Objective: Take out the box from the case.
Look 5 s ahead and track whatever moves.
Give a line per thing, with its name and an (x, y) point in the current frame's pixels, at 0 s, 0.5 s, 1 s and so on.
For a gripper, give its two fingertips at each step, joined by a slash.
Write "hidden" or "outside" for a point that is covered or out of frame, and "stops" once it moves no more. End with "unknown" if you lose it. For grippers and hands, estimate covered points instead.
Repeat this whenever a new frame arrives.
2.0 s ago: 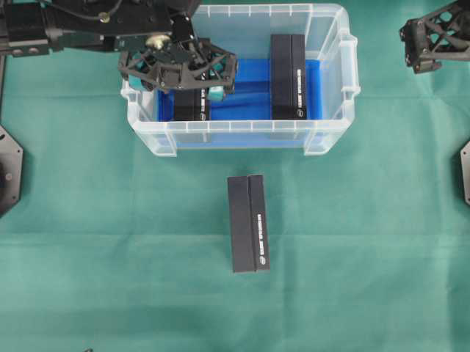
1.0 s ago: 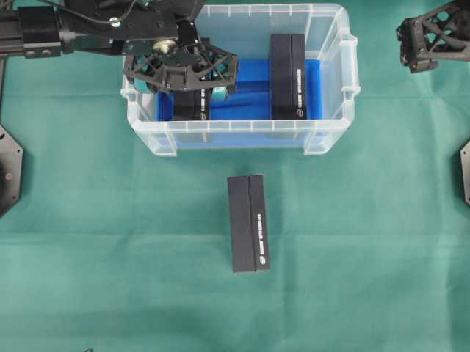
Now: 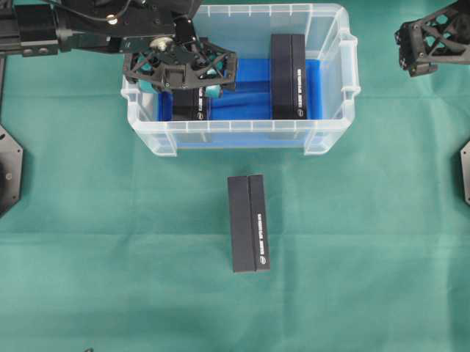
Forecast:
black cardboard box: (189, 78) (187, 76) (181, 67) (169, 57) (165, 53) (165, 52) (165, 52) (164, 57) (164, 87) (164, 117) (158, 184)
robot's left gripper: (180, 87)/(211, 90) (173, 82)/(206, 85) (166, 56)/(202, 59) (147, 34)/(187, 36) (144, 30)/(185, 32) (144, 29)/(185, 31) (144, 29)/(185, 31) (144, 28)/(185, 30) (143, 31)/(185, 34) (142, 99)/(184, 103) (134, 177)/(177, 180)
robot's right gripper: (400, 53)/(456, 49) (398, 52)/(454, 49) (396, 51)/(451, 47) (396, 50)/(451, 47) (396, 51)/(451, 47) (396, 51)/(451, 48) (396, 51)/(451, 48) (396, 52)/(451, 48) (395, 55)/(450, 51) (395, 61)/(450, 55) (393, 67)/(447, 59)

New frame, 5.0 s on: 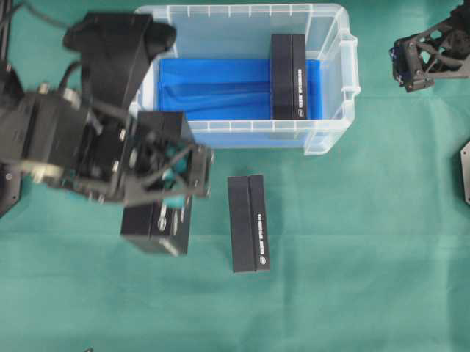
black cardboard box: (159, 183) (148, 216) (151, 215) (153, 218) (157, 223) (165, 225) (167, 230) stops
robot's left gripper: (134, 175)/(177, 178) (119, 214)/(164, 217) (124, 211)/(167, 214) (131, 216)/(168, 219) (138, 221)/(171, 223) (148, 222)/(181, 224) (141, 223)/(192, 227) (118, 212)/(178, 214) (106, 203)/(169, 207) (36, 204)/(97, 209) (11, 172)/(71, 175)
robot's right gripper: (393, 66)/(448, 59) (392, 69)/(447, 61) (392, 70)/(446, 62) (392, 70)/(447, 62) (392, 71)/(446, 63) (391, 74)/(445, 65) stops

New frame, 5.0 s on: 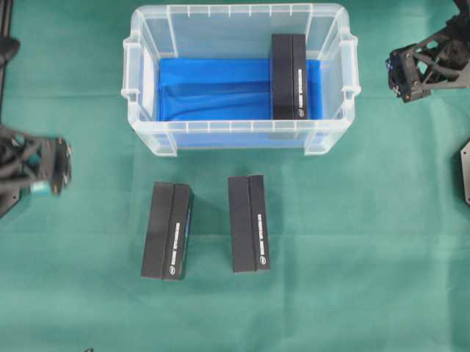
robot's left gripper: (11, 168)/(71, 171) (4, 83)/(64, 86) (7, 61)/(66, 65) (8, 63)/(67, 66) (8, 64)/(68, 67) (15, 62)/(74, 64) stops
robot's right gripper: (388, 75)/(442, 67) (389, 75)/(443, 68) (392, 65)/(447, 61) (355, 59)/(409, 55) (285, 59)/(339, 53) (263, 59)/(317, 54) (264, 59)/(318, 54) (264, 59)/(319, 54) (264, 59)/(319, 54) (264, 65)/(317, 59) (268, 68)/(320, 65)

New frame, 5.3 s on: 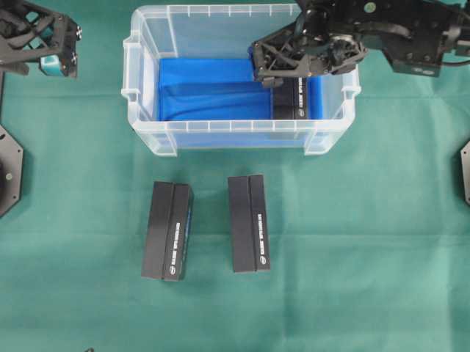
black cardboard box: (289, 78) (289, 78) (289, 78) (291, 78) (300, 71) (311, 60) (315, 53) (317, 49) (318, 46) stops
robot's left gripper: (20, 63)/(78, 66) (21, 65)/(79, 70) (21, 66)/(79, 71) (22, 67)/(80, 71) (22, 67)/(80, 71) (25, 65)/(82, 69) (25, 66)/(83, 71) stops
robot's right gripper: (265, 67)/(315, 65) (262, 75)/(312, 72) (263, 76)/(310, 73) (272, 75)/(308, 73) (282, 67)/(320, 67) (291, 40)/(334, 41) (293, 26)/(341, 27) (294, 19)/(343, 20) (295, 16)/(345, 17) stops

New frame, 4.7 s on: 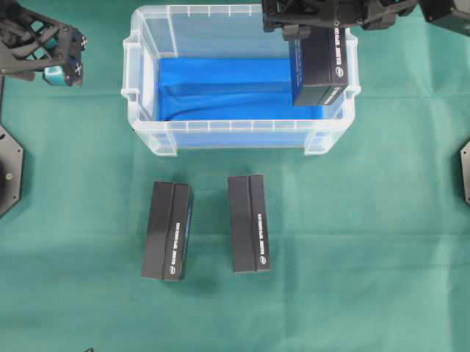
black cardboard box: (319, 45) (319, 44) (322, 81) (330, 156) (334, 185) (330, 201) (323, 213) (317, 222) stops
robot's right gripper: (295, 15)/(344, 16) (295, 15)/(345, 15) (296, 55)/(346, 50) (302, 140)/(354, 134) (311, 185)/(364, 180) (306, 188)/(356, 184) (302, 203)/(344, 202) (301, 215)/(340, 214) (303, 215)/(341, 214) (295, 215)/(348, 214) (302, 211)/(356, 210)

